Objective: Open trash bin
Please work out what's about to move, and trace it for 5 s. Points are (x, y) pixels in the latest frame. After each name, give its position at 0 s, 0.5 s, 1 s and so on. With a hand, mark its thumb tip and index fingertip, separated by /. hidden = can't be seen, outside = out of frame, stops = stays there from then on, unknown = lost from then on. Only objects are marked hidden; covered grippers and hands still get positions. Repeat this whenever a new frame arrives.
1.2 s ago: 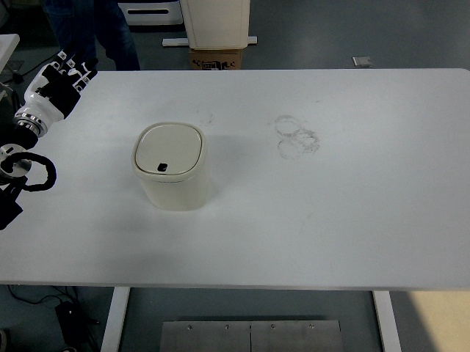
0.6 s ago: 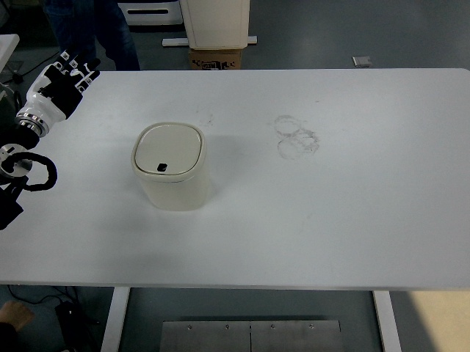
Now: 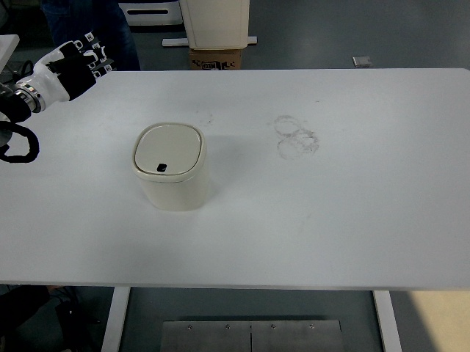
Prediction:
cream trash bin lid: (169, 149) (169, 149) (169, 149) (169, 149) (169, 149) (169, 149) (169, 149) (169, 150) (168, 125) (167, 108) (167, 108)
black and white robot hand: (110, 54)/(103, 30) (120, 47)/(116, 11) (121, 82)/(133, 29) (109, 126)/(139, 65) (116, 162)/(161, 102) (124, 192)/(175, 135) (122, 213)/(174, 161) (125, 218)/(176, 166) (129, 162)/(175, 104) outside (114, 7)/(82, 0)

